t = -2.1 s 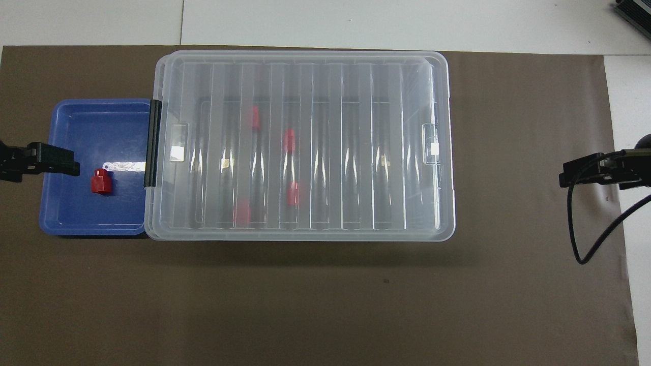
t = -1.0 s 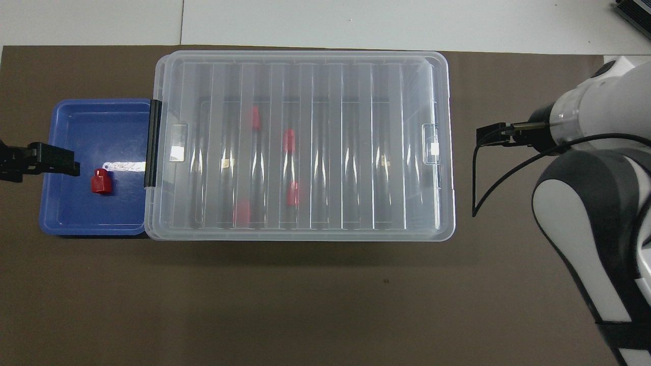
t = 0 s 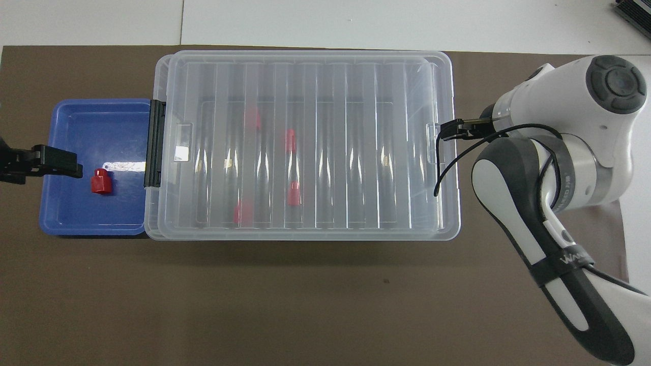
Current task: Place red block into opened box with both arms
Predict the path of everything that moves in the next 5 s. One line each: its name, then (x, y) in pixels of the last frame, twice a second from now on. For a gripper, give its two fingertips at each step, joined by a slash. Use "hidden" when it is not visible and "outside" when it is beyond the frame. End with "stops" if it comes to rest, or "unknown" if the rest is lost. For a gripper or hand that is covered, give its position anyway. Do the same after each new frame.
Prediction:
clear plastic lid: (310, 144) (337, 144) (365, 145) (374, 145) (374, 145) (375, 145) (385, 145) (393, 145) (400, 145) stops
red block: (101, 182) (101, 182) (101, 182) (101, 182) (101, 182) (101, 182) (101, 182) (101, 181) (101, 176) (84, 160) (124, 154)
robot's left gripper: (76, 170)/(21, 177) (79, 170)/(25, 176) (87, 172)/(35, 179) (88, 174)/(38, 181) (91, 171)/(44, 178) (99, 170)/(59, 176) (116, 178)/(78, 182) (120, 183)/(91, 184) (108, 180)/(94, 180) (93, 161)/(76, 162) (138, 148)/(120, 154)
robot's right gripper: (492, 134)/(452, 134) (524, 134)/(483, 132) (556, 141)/(512, 137) (573, 143)/(528, 139) (554, 135)/(511, 132) (555, 139)/(512, 136) (569, 138)/(524, 137) (578, 140)/(531, 141) (588, 140)/(539, 142) (591, 142)/(541, 140) (624, 172)/(569, 162)

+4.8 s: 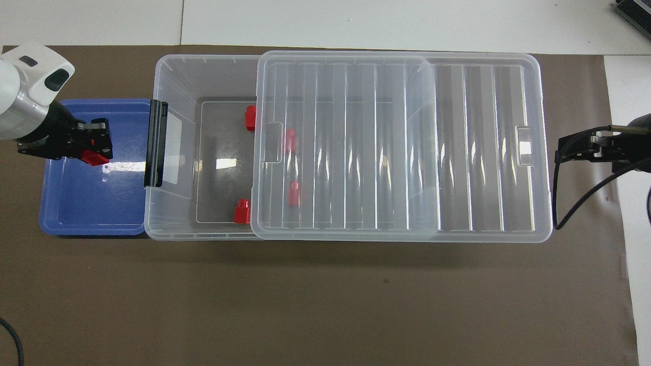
red block: (94, 155) (174, 154) (207, 160) (213, 161) (219, 162) stops
robot's left gripper: (104, 153)/(86, 157) (187, 147)/(171, 154) (216, 157)/(202, 162) (219, 158)/(205, 163) (225, 159)/(212, 163) (228, 161)/(215, 164) (232, 160)/(208, 165) (234, 154)/(203, 171) (230, 150)/(208, 176) (230, 149)/(212, 179) (226, 148)/(206, 180)
robot's right gripper: (611, 164)/(558, 155) (621, 174)/(566, 165) (621, 177)/(566, 168) (620, 173)/(566, 166) (619, 173)/(565, 167) (619, 173)/(565, 167) (619, 173)/(565, 167) (606, 169)/(571, 168) (587, 169)/(587, 169) stops

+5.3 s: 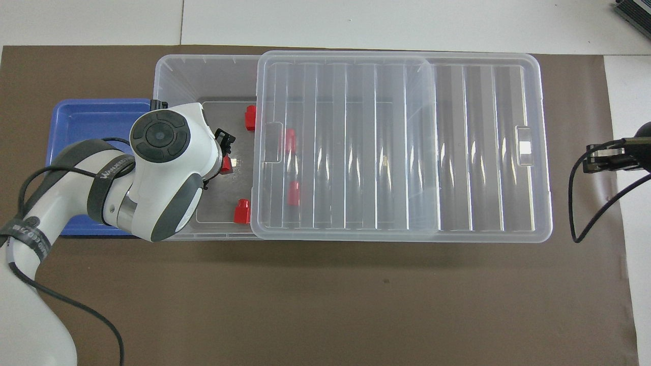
clear plastic lid: (400, 145) (400, 145) (400, 145) (381, 145) (347, 145) (323, 145) (316, 145) (313, 145) (300, 144) stops
robot's left gripper: (224, 149)/(204, 183) (201, 139)/(172, 175) (103, 150)/(51, 167) (55, 177)/outside (51, 203)/outside (61, 204)/(1, 209) (69, 180)/(13, 185) (73, 169)/(18, 173) (92, 163)/(38, 164) (85, 157)/(28, 157) (83, 158)/(26, 159)
robot's right gripper: (588, 167)/(588, 167) (598, 135)/(598, 135) (561, 126)/(561, 126) (525, 123)/(525, 123) (491, 124)/(490, 124) (464, 128)/(463, 128) (460, 127)/(459, 127) (457, 128)/(457, 128) (450, 132)/(449, 132) (482, 128)/(460, 130) (563, 136)/(515, 138)

